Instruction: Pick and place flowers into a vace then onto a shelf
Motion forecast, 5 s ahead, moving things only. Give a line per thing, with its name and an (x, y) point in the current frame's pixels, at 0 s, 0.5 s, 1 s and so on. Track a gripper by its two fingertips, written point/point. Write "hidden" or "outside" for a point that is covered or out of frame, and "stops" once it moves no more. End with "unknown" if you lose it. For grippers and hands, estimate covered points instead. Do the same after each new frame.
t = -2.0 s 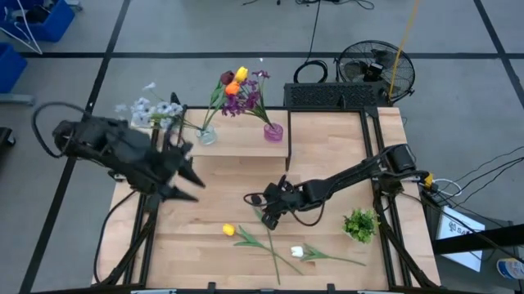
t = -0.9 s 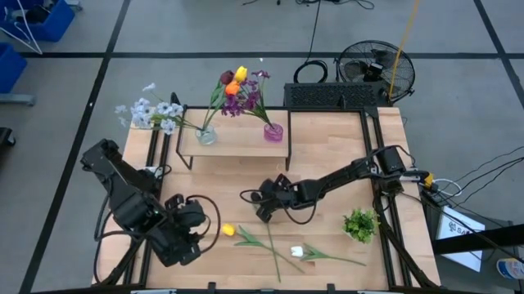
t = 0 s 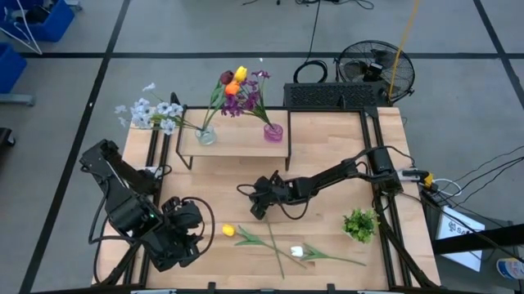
black tulip: (269, 232) (268, 224) (287, 155) (298, 101) (294, 96) (291, 100) (286, 106) (294, 109) (301, 116) stops
yellow tulip: (259, 243) (250, 249) (245, 253) stops
robot's left gripper: (199, 227)/(203, 238) (198, 226)/(202, 237) (198, 225)/(203, 236) (198, 225)/(203, 236) (199, 226)/(203, 237) (199, 226)/(203, 237) (199, 226)/(204, 237) (199, 226)/(204, 237) (199, 226)/(203, 237) (201, 223)/(206, 234) (205, 218)/(211, 228)
robot's right gripper: (254, 201)/(258, 196) (253, 195)/(253, 195) (293, 115)/(293, 115) (310, 69)/(311, 68) (304, 64)/(304, 64) (291, 71)/(294, 69) (277, 84)/(283, 77) (285, 74)/(298, 63) (302, 83)/(318, 69) (294, 182)/(296, 163) (316, 242)/(311, 229)

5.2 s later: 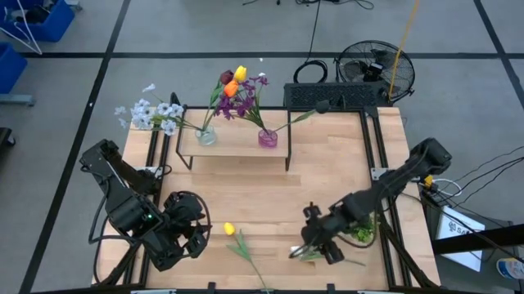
white tulip: (321, 256) (322, 255) (321, 243) (306, 187) (293, 139) (281, 127) (270, 115) (264, 110) (264, 114) (264, 118) (260, 120)
robot's right gripper: (314, 251)/(308, 239) (298, 257)/(294, 246) (301, 250)/(299, 243) (288, 228)/(287, 227) (318, 117)/(318, 117) (276, 90)/(276, 90) (263, 93)/(263, 93) (270, 88)/(270, 88) (269, 93)/(269, 93) (267, 103)/(267, 103) (264, 110)/(268, 104)

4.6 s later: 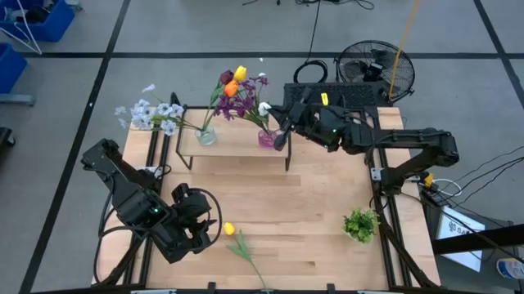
white tulip: (264, 119) (259, 121) (254, 122) (251, 123) stops
yellow tulip: (245, 253) (245, 253) (245, 253) (245, 253) (245, 253) (245, 253) (244, 253) (245, 252) (252, 243) (260, 230) (260, 186)
robot's left gripper: (212, 209)/(217, 221) (212, 209)/(217, 221) (212, 209)/(217, 221) (213, 203)/(219, 213) (210, 177)/(218, 185) (212, 165)/(220, 174) (213, 161)/(220, 171) (213, 157)/(221, 167) (214, 153)/(221, 162) (214, 153)/(220, 163) (209, 147)/(216, 157)
robot's right gripper: (266, 106)/(267, 106) (265, 107)/(270, 100) (274, 142)/(275, 130) (249, 205)/(249, 195) (243, 235)/(246, 230) (243, 251)/(245, 246) (242, 251)/(245, 247) (243, 243)/(246, 239) (242, 240)/(242, 239) (254, 219)/(254, 219) (258, 185)/(258, 185)

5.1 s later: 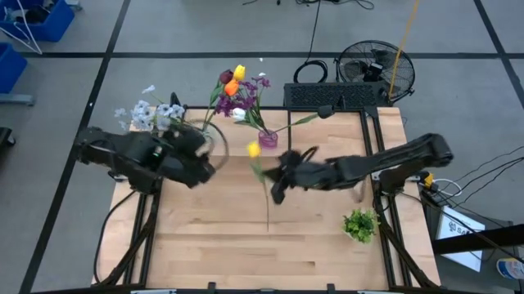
yellow tulip: (260, 177) (288, 103) (281, 89) (280, 97) (281, 107) (272, 118) (267, 125) (269, 128) stops
robot's left gripper: (204, 142)/(212, 151) (179, 119)/(187, 124) (182, 114)/(191, 119) (192, 95)/(200, 104) (222, 108)/(227, 120) (249, 111)/(255, 126) (257, 113)/(262, 127) (265, 117)/(269, 132) (268, 122)/(269, 125) (268, 128)/(268, 129) (270, 126)/(270, 127)
robot's right gripper: (262, 172)/(262, 172) (298, 97)/(298, 97) (283, 87)/(283, 87) (288, 86)/(288, 86) (286, 99)/(286, 99) (278, 118)/(278, 118) (278, 123)/(278, 123) (279, 126)/(279, 126) (278, 127)/(278, 126) (275, 129)/(277, 117) (273, 127)/(275, 119)

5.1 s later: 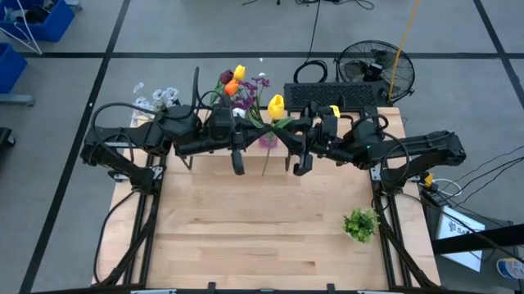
yellow tulip: (271, 128) (270, 126) (269, 114) (269, 100) (266, 106) (264, 113) (263, 117) (267, 114) (277, 115) (288, 117) (298, 118)
robot's left gripper: (270, 126)/(270, 127) (265, 121)/(266, 127) (229, 106)/(230, 113) (215, 107)/(216, 114) (216, 104)/(217, 112) (216, 104)/(217, 112) (216, 104)/(217, 112) (182, 86)/(182, 94) (192, 88)/(193, 95) (138, 76)/(138, 83) (134, 112)/(134, 118)
robot's right gripper: (273, 126)/(274, 120) (271, 128)/(271, 127) (278, 111)/(278, 111) (271, 94)/(271, 94) (266, 99)/(266, 99) (263, 110)/(264, 108) (261, 112)/(267, 103) (293, 102)/(302, 88) (272, 106)/(280, 93) (329, 120)/(336, 104) (337, 147)/(340, 133)

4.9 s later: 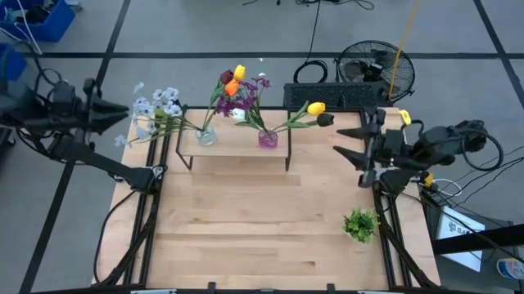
robot's left gripper: (133, 109)/(132, 114) (135, 133)/(133, 140) (136, 148)/(133, 154) (149, 165)/(147, 171) (179, 188)/(176, 193) (191, 195)/(188, 199) stops
robot's right gripper: (334, 145)/(337, 131) (339, 153)/(341, 142) (346, 168)/(345, 156) (347, 170)/(346, 160) (341, 176)/(342, 165) (341, 176)/(342, 164) (338, 178)/(339, 167) (331, 183)/(331, 173) (332, 191)/(331, 181) stops

